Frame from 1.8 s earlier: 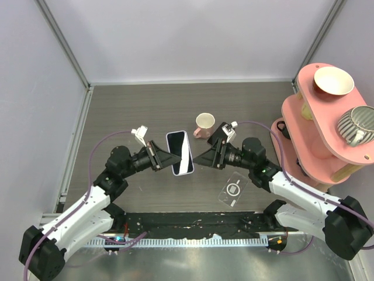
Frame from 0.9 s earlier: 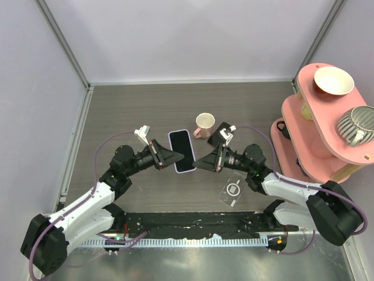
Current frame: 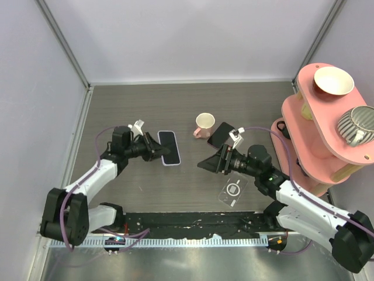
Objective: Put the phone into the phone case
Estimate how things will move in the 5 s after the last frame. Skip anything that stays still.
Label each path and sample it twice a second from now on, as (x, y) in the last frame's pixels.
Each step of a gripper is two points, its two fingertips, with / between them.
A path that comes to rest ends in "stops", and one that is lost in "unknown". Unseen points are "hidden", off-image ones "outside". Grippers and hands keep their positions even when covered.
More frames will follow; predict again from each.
phone in lavender case: (169, 148) (167, 155) (163, 158) stops
black phone with purple edge: (221, 135) (221, 135) (221, 135) (221, 135) (221, 135) (221, 135) (221, 135) (221, 135) (220, 136) (231, 142) (237, 146)
robot's left gripper: (169, 153)/(170, 152) (166, 158)/(167, 157) (156, 162)/(161, 159) (144, 163)/(157, 156) (129, 156)/(146, 148) (126, 154)/(144, 145) (127, 153)/(144, 145) (126, 153)/(144, 145) (127, 153)/(144, 145) (157, 169)/(170, 165) (192, 181)/(205, 178)
robot's right gripper: (198, 164)/(205, 165) (205, 163)/(215, 161) (210, 160)/(223, 159) (218, 153)/(234, 157) (226, 126)/(242, 136) (227, 116)/(241, 126) (223, 117)/(237, 126) (222, 122)/(235, 132) (220, 125)/(232, 134) (232, 132)/(245, 140) (236, 135)/(250, 142)

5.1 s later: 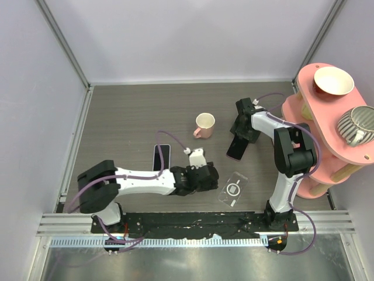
black phone with purple edge: (238, 146) (240, 147) (240, 147) (240, 148) (241, 148) (241, 149) (239, 153) (233, 158) (223, 164) (220, 167) (218, 168)
clear phone case: (233, 189) (233, 189) (233, 191) (215, 194) (214, 194) (214, 194) (208, 194) (204, 187) (202, 184) stops
robot's left gripper: (204, 183)/(216, 181) (216, 193)/(225, 193) (209, 194)/(216, 195) (193, 163)/(204, 164) (189, 182)/(200, 182) (194, 188)/(205, 188) (196, 179)/(196, 179) (187, 170)/(196, 170) (183, 158)/(193, 157) (200, 169)/(209, 170) (208, 169)/(217, 170)
robot's right gripper: (237, 135)/(251, 142) (238, 135)/(252, 142) (238, 135)/(252, 142) (238, 136)/(252, 143) (238, 136)/(252, 143) (238, 137)/(252, 143) (234, 141)/(248, 146) (229, 141)/(243, 146) (217, 150)/(231, 152) (212, 153)/(225, 156) (211, 154)/(224, 157)

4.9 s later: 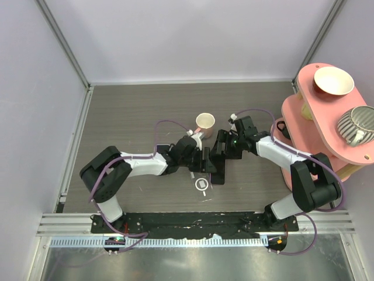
black phone with purple edge: (218, 169) (217, 168) (212, 170) (202, 177) (201, 179) (204, 181) (204, 186) (202, 187) stops
robot's left gripper: (207, 169)/(216, 170) (214, 170)/(214, 170) (207, 176)/(208, 176) (199, 181)/(199, 181) (199, 184)/(199, 184) (202, 185)/(203, 185) (200, 193)/(204, 190) (190, 192)/(203, 187) (186, 178)/(190, 177) (190, 174)/(193, 174) (192, 174)/(195, 174)
robot's right gripper: (211, 154)/(224, 157) (211, 153)/(223, 156) (211, 146)/(226, 151) (213, 147)/(227, 152) (213, 158)/(226, 163) (212, 162)/(225, 166) (211, 163)/(224, 167) (210, 167)/(223, 171) (206, 173)/(217, 177) (203, 174)/(213, 177) (203, 173)/(209, 175)

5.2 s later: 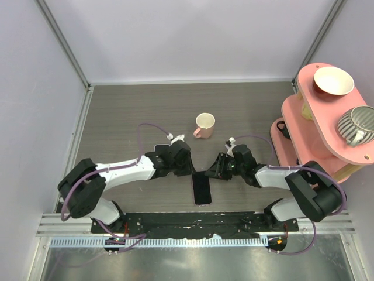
robot's left gripper: (192, 172)/(195, 171) (187, 178)/(191, 177) (189, 182)/(196, 181) (189, 182)/(193, 181) (189, 183)/(194, 182) stops
robot's right gripper: (205, 174)/(210, 175) (203, 171)/(211, 174) (208, 178)/(218, 181) (208, 183)/(214, 184) (203, 184)/(208, 185) (205, 182)/(212, 184) (203, 181)/(209, 182) (202, 177)/(214, 180) (209, 181)/(217, 182) (211, 181)/(218, 182) (217, 178)/(222, 178)

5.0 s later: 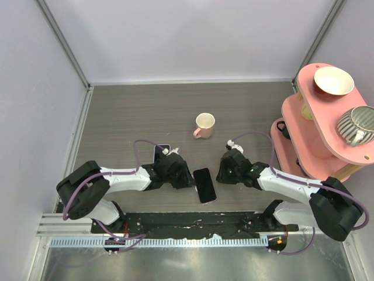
black phone with purple edge: (205, 186) (203, 186) (202, 186) (203, 186) (205, 185) (207, 185) (207, 186) (207, 187) (204, 176) (200, 163) (200, 165)
clear phone case: (205, 187) (203, 187) (202, 187) (203, 187) (205, 186) (207, 186) (207, 186) (207, 187) (204, 176) (200, 163) (200, 165)
robot's left gripper: (192, 184)/(196, 183) (192, 185)/(196, 183) (192, 185)/(195, 184) (193, 185)/(195, 184) (195, 185)/(197, 184) (198, 186)/(200, 184) (198, 186)/(200, 185) (197, 186)/(199, 185) (188, 160)/(198, 157) (187, 166)/(195, 168) (199, 171)/(200, 171)
robot's right gripper: (217, 179)/(222, 179) (211, 181)/(215, 181) (213, 177)/(223, 177) (202, 184)/(213, 184) (200, 182)/(211, 183) (199, 181)/(207, 182) (202, 184)/(208, 185) (207, 186)/(209, 186) (206, 181)/(208, 181) (202, 162)/(202, 162) (201, 165)/(201, 165)

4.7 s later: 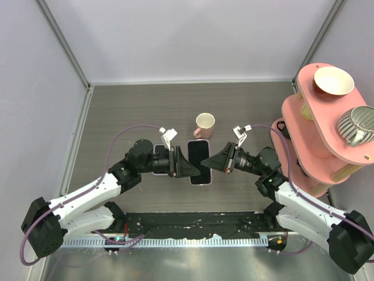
black phone with purple edge: (199, 162) (200, 166) (199, 166) (199, 166) (198, 172) (198, 177) (198, 176) (199, 178) (201, 185) (201, 189) (201, 190)
clear phone case: (199, 162) (200, 166) (199, 166) (199, 166) (198, 172) (198, 177) (198, 176) (199, 178) (201, 185) (201, 189) (201, 190)
robot's left gripper: (195, 171)/(200, 172) (199, 173)/(199, 173) (198, 172)/(198, 172) (198, 172)/(199, 172) (197, 179)/(198, 179) (196, 183)/(196, 183) (197, 183)/(197, 184) (197, 181)/(198, 182) (191, 165)/(194, 167) (194, 169)/(197, 171) (193, 170)/(193, 171)
robot's right gripper: (201, 162)/(201, 162) (202, 168)/(202, 167) (206, 183)/(205, 181) (205, 183)/(205, 182) (203, 166)/(204, 164) (200, 161)/(200, 161) (200, 160)/(200, 160) (200, 164)/(200, 164) (201, 174)/(201, 174) stops

